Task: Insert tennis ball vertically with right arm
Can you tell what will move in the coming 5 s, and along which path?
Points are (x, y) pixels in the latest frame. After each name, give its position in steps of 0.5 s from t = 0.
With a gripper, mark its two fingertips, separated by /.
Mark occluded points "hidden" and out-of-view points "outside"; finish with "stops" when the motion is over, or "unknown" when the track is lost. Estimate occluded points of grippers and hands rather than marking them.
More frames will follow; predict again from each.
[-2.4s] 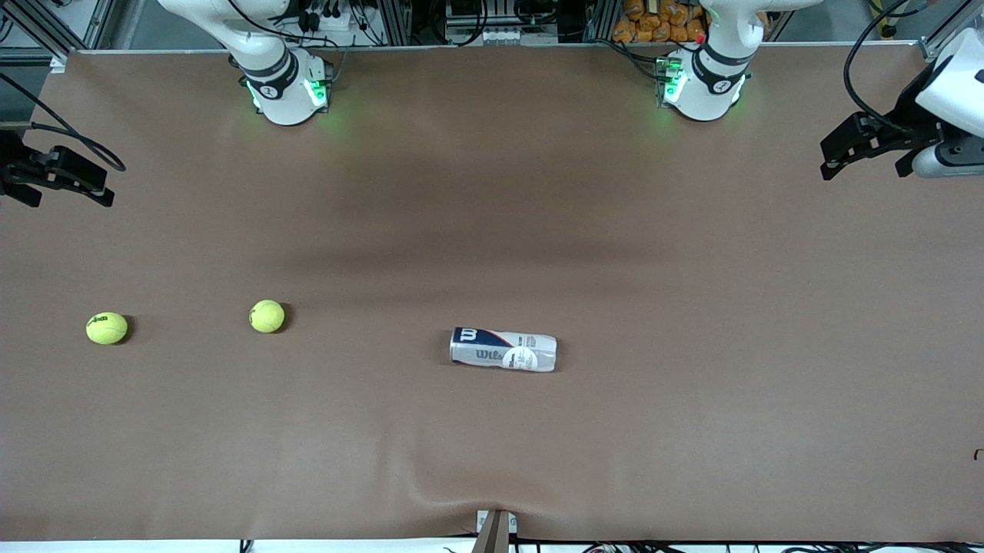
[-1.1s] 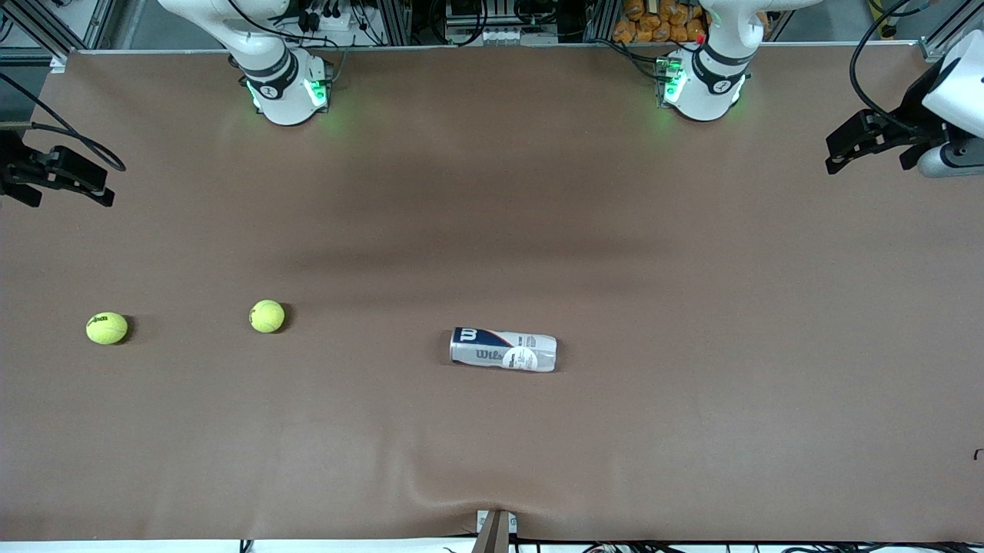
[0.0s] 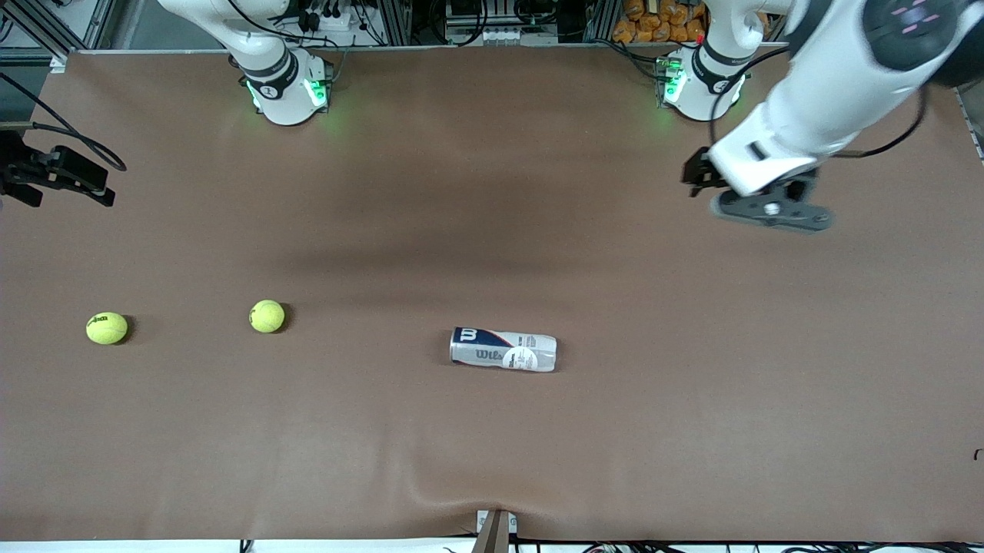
robot's left gripper: (693, 193)/(753, 204) (607, 217)/(657, 236) (561, 243)/(600, 270) (544, 290)/(568, 328) (529, 302)/(538, 343) (514, 299)/(518, 337) (527, 312)/(531, 349) (531, 312)/(529, 349) (532, 316)/(530, 353) (533, 321)/(532, 357) (538, 329)/(539, 365)

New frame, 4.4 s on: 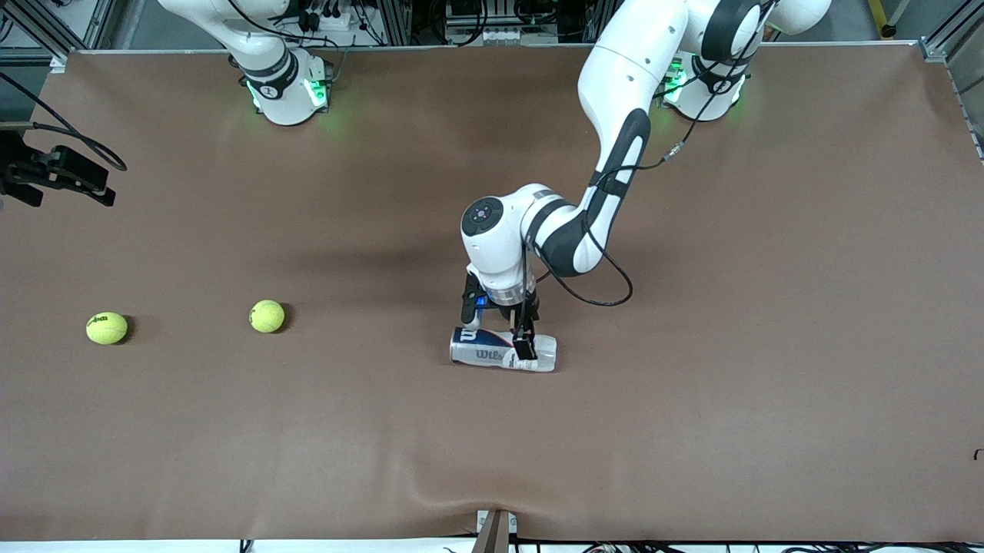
white and blue tennis ball can: (503, 349) (503, 349) (503, 348) (503, 347) (503, 349) (503, 352) (503, 354) (501, 355) (474, 341) (433, 336) (392, 325)
robot's left gripper: (532, 320)/(532, 357) (537, 327)/(537, 364) (531, 333)/(534, 369) (534, 335)/(537, 371) (533, 337)/(537, 371) (526, 340)/(529, 372) (526, 341)/(530, 371) (524, 342)/(528, 370) (498, 330)/(501, 357) (455, 324)/(463, 352) (412, 319)/(425, 347)

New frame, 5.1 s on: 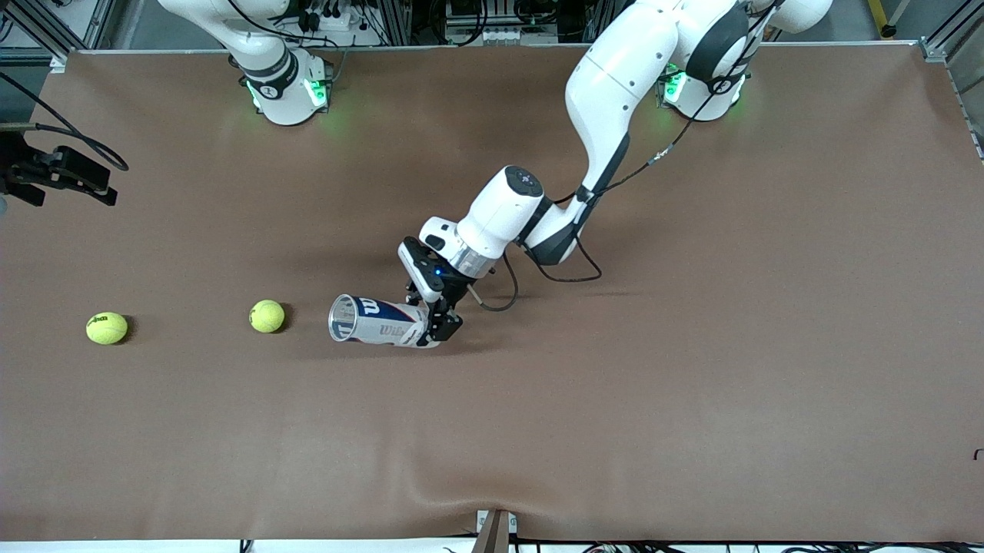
white and blue tennis ball can: (383, 323) (401, 317) (424, 327) (438, 331) (453, 326) (465, 312) stops
yellow tennis ball: (268, 316) (268, 316) (268, 316) (268, 316) (268, 316) (268, 316) (268, 316) (265, 318) (298, 307) (340, 294) (403, 276)
robot's left gripper: (405, 317)/(419, 345) (407, 311)/(431, 335) (425, 317)/(452, 338) (443, 326)/(470, 346) (451, 322)/(478, 342) (453, 318)/(483, 341) (454, 313)/(485, 337) (456, 307)/(488, 332) (455, 309)/(487, 333) (449, 309)/(482, 334) (448, 310)/(478, 334)
robot's right gripper: (45, 200)/(112, 199) (68, 222)/(130, 222) (129, 283)/(181, 283) (179, 312)/(225, 311) (214, 320)/(256, 321) (238, 315)/(278, 317) (247, 314)/(281, 315) (250, 316)/(277, 318) (254, 305)/(282, 312) (320, 289)/(346, 306) (388, 265)/(412, 288)

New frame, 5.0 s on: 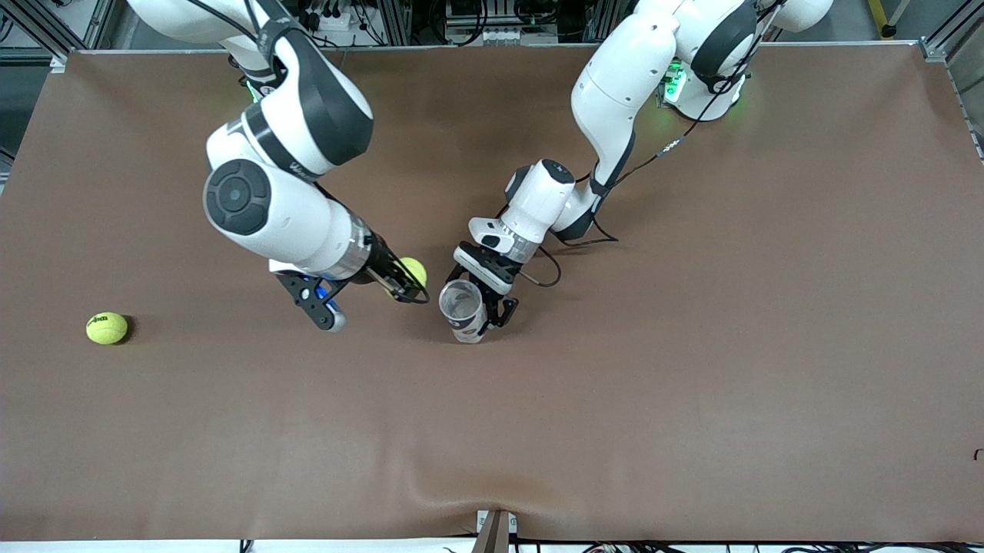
yellow tennis ball: (407, 275) (443, 291) (451, 294) (457, 295) (452, 292) (445, 290) (444, 289) (447, 291) (455, 296) stops
robot's right gripper: (392, 266)/(414, 289) (431, 280)/(451, 304) (443, 275)/(464, 298) (442, 279)/(468, 310) (408, 273)/(439, 311) (266, 293)/(309, 321) (141, 307)/(192, 317) (61, 317)/(112, 314) (53, 328)/(101, 316) (67, 333)/(112, 319) (76, 336)/(121, 320)

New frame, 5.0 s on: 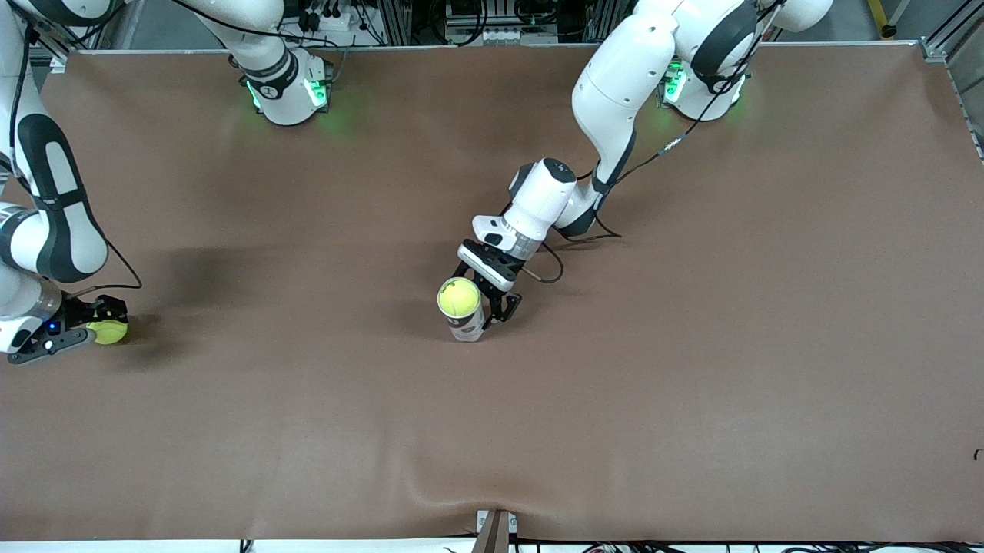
yellow tennis ball: (106, 327) (106, 327) (108, 327) (107, 326) (114, 316) (143, 296) (228, 277) (368, 258) (435, 271) (452, 287) (455, 296)
robot's right gripper: (75, 335)/(120, 319) (73, 334)/(118, 318) (84, 334)/(126, 319) (86, 331)/(117, 320) (88, 327)/(118, 317) (125, 296)/(157, 295) (219, 268)/(249, 282) (357, 246)/(384, 269) (429, 262)/(451, 287) (444, 274)/(465, 299) (445, 286)/(466, 310)

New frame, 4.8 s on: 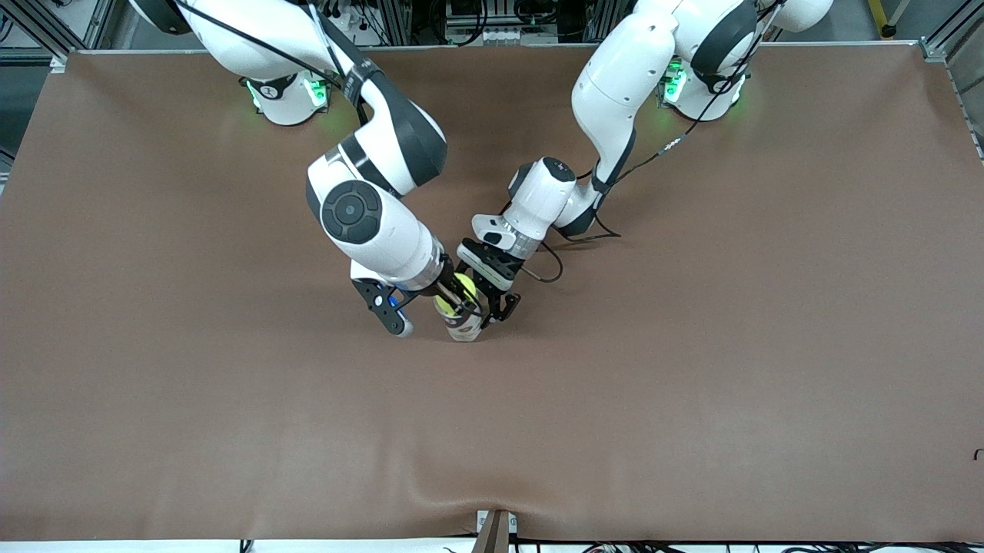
robot's left gripper: (454, 304)/(481, 327) (454, 304)/(481, 327) (454, 304)/(481, 327) (453, 303)/(482, 327) (453, 297)/(483, 322) (466, 287)/(496, 313) (491, 278)/(522, 302) (511, 287)/(544, 310) (541, 307)/(577, 327) (569, 324)/(607, 341) (592, 336)/(632, 350)
robot's right gripper: (446, 281)/(467, 305) (445, 287)/(466, 312) (439, 283)/(469, 318) (403, 284)/(432, 322) (295, 302)/(334, 333) (198, 292)/(247, 307) (117, 241)/(173, 244) (99, 192)/(162, 185) (98, 182)/(162, 175) (97, 190)/(161, 183) (76, 190)/(140, 185)

